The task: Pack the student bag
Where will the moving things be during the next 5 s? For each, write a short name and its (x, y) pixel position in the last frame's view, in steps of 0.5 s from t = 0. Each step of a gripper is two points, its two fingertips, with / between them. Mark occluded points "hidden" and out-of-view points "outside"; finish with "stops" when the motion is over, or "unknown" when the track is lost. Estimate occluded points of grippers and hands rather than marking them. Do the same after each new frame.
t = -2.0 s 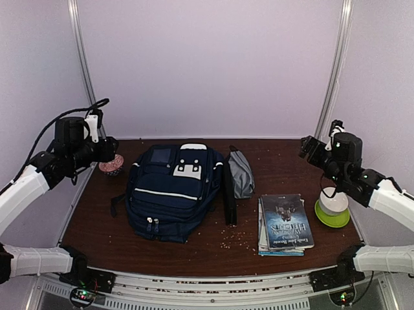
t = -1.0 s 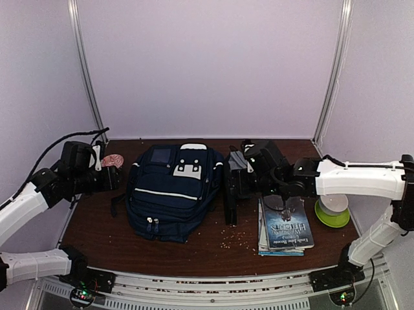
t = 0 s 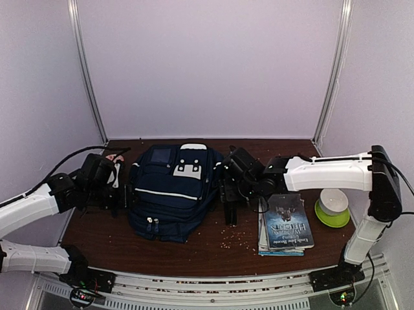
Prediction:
robot's left gripper: (123, 200)/(144, 198) (134, 215)/(154, 216) (136, 226)/(154, 227) (143, 227)/(159, 227) (150, 225)/(155, 226) (151, 224)/(152, 224) (150, 223)/(151, 223) (150, 223)/(151, 223) (149, 223)/(150, 223) (143, 221)/(144, 221) (142, 222)/(143, 222)
robot's right gripper: (220, 192)/(240, 190) (198, 190)/(218, 186) (175, 211)/(193, 206) (171, 213)/(187, 208) (169, 219)/(183, 215) (163, 227)/(171, 225) (155, 226)/(162, 226) (155, 226)/(159, 226) (157, 226)/(157, 226) (192, 221)/(192, 221) (207, 216)/(212, 215)

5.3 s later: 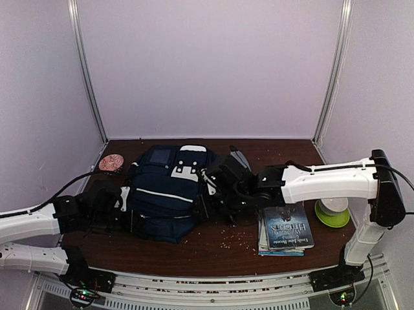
navy blue backpack: (171, 192) (173, 192) (173, 192) (174, 193) (178, 194) (182, 194) (183, 197) stops
slim black case: (229, 194) (229, 194) (229, 194) (229, 194) (232, 194) (237, 194) (241, 194) stops
robot's left gripper: (144, 222)/(145, 222) (150, 222)/(151, 222) (150, 222)/(151, 222) (150, 222)/(151, 222) (155, 220)/(156, 221) (161, 216)/(162, 216) (138, 215)/(139, 215) (136, 214)/(152, 217) (158, 212)/(171, 220) (165, 223)/(172, 228) (165, 226)/(166, 227)
robot's right gripper: (191, 211)/(204, 208) (167, 221)/(179, 211) (162, 217)/(171, 207) (166, 218)/(167, 217) (184, 218)/(184, 218) (200, 216)/(200, 216) (210, 221)/(210, 221) (211, 221)/(211, 221) (212, 222)/(212, 222) (212, 223)/(212, 222) (204, 222)/(215, 211)

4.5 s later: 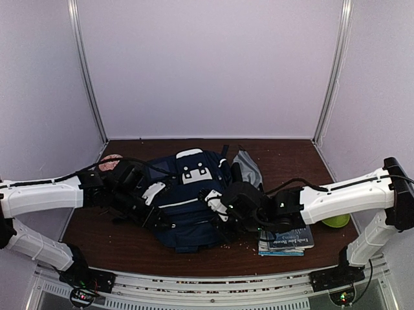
robot's left gripper: (165, 222)/(173, 229) (165, 226)/(166, 226) (161, 229)/(162, 230) (157, 230)/(158, 230) (155, 230)/(156, 231) (150, 230)/(151, 230) (158, 234)/(159, 234) (158, 230)/(159, 231) (153, 228)/(155, 229) (153, 228)/(154, 229) (149, 227)/(150, 227)
robot's right gripper: (212, 223)/(212, 222) (205, 223)/(216, 211) (182, 223)/(193, 210) (178, 234)/(185, 222) (184, 225)/(184, 225) (183, 232)/(192, 218) (193, 216)/(209, 215) (206, 223)/(220, 231) (199, 227)/(214, 233) (196, 238)/(210, 244) (202, 235)/(202, 235)

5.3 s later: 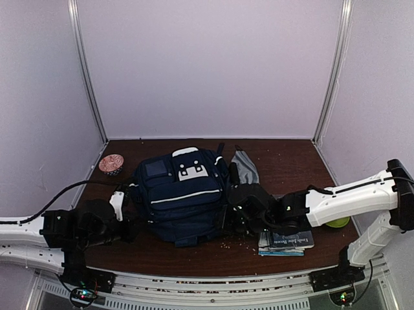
navy blue backpack: (181, 195) (182, 195) (182, 196) (182, 197) (183, 198) (184, 198) (184, 198) (183, 198) (178, 196) (174, 199) (170, 201)
robot's left gripper: (144, 221)/(145, 221) (138, 216)/(140, 217) (133, 214)/(135, 214) (122, 208)/(144, 210) (145, 200)/(167, 214) (189, 203)/(206, 223) (195, 205)/(209, 227) (198, 214)/(199, 215) (179, 177)/(181, 179) (174, 179)/(176, 180) (161, 179)/(164, 180)
robot's right gripper: (215, 222)/(215, 222) (221, 228)/(221, 228) (221, 228)/(221, 228) (222, 230)/(222, 230) (219, 222)/(235, 221) (257, 200)/(273, 201) (256, 197)/(270, 199) (259, 194)/(273, 196) (240, 201)/(253, 202) (204, 198)/(221, 202) (212, 211)/(216, 212)

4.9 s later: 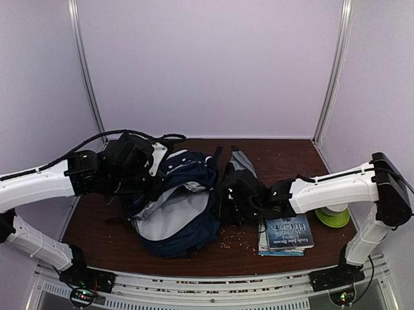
navy blue backpack: (170, 201) (168, 201) (165, 198) stops
robot's left gripper: (164, 179)/(167, 180) (148, 174)/(151, 176) (154, 173)/(156, 173) (159, 163)/(161, 163) (161, 174)/(163, 174) (160, 177)/(163, 177) (158, 176)/(160, 177) (158, 177)/(161, 178) (161, 180)/(163, 180) (143, 182)/(170, 187) (209, 188)/(238, 196)
robot's right gripper: (211, 211)/(219, 212) (214, 207)/(214, 207) (212, 194)/(219, 195) (238, 185)/(252, 186) (269, 192)/(289, 195) (254, 170)/(273, 173) (242, 163)/(261, 165) (230, 192)/(250, 191) (241, 197)/(262, 197) (286, 204)/(306, 208) (303, 217)/(320, 226)

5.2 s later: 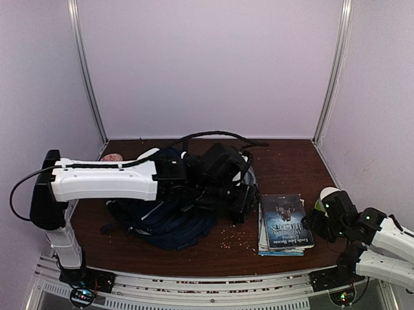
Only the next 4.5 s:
robot's left gripper: (235, 194)/(263, 203) (252, 206)/(277, 217) (250, 220)/(272, 231) (251, 225)/(269, 235) (251, 225)/(270, 236) (246, 229)/(268, 238) (253, 234)/(268, 239) (253, 234)/(267, 238) stops
robot's right gripper: (302, 221)/(319, 230) (297, 226)/(312, 237) (295, 230)/(307, 240) (297, 232)/(303, 239) (297, 229)/(306, 238) (294, 229)/(304, 238) (296, 227)/(306, 236) (296, 225)/(307, 234) (290, 232)/(301, 241) (297, 221)/(307, 230)

